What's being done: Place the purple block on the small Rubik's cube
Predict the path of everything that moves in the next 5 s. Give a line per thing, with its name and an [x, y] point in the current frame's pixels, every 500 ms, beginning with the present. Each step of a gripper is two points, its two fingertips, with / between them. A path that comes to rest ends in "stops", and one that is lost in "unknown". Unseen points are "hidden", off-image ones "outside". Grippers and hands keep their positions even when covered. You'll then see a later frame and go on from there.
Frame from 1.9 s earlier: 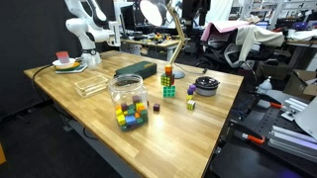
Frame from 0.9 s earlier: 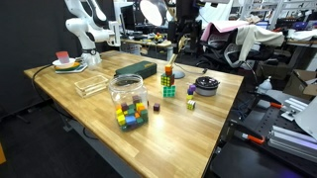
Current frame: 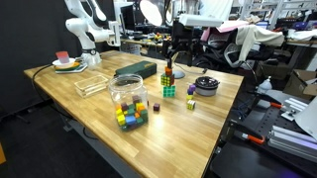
dark purple block: [157, 107] [157, 107] [157, 107] [157, 107] [157, 107] [157, 107] [157, 107] [157, 107] [157, 107] [154, 106] [150, 103]
clear jar of colored blocks: [129, 102] [129, 102] [129, 102] [129, 102] [129, 102] [129, 102] [129, 102] [129, 102] [126, 102] [124, 102] [122, 102]
gripper: [188, 65]/[170, 67] [185, 75]/[167, 76] [185, 79]/[166, 80] [178, 88]/[160, 90] [177, 88]/[159, 90] [174, 98]/[155, 99] [172, 106]/[153, 105] [170, 104]/[151, 103] [167, 105]/[149, 103] [164, 107]/[150, 105] [157, 106]/[152, 106]

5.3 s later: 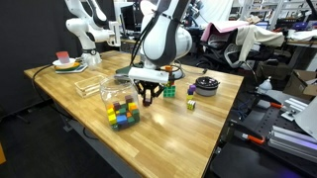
dark purple block: [148, 101] [157, 99] [171, 96] [182, 94] [186, 93] [186, 93] [189, 94] [192, 95] [191, 97] stops
gripper: [150, 102]/[145, 101] [158, 101]/[152, 100] [174, 93]/[168, 93] [186, 95]/[180, 94] [188, 95]/[183, 93] [188, 95]/[183, 93] [193, 92]/[187, 91] [194, 95]/[189, 94] [193, 98]/[188, 97] stops

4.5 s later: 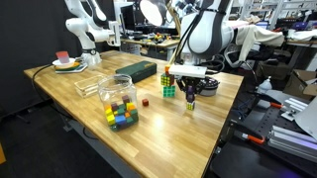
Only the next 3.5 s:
gripper: [193, 99]/[187, 98] [193, 100]/[187, 99] [192, 99]/[187, 98] [192, 100]/[187, 99] [193, 101]/[187, 100] [193, 101]/[188, 99] [196, 101]/[186, 99] [198, 101]/[180, 96]

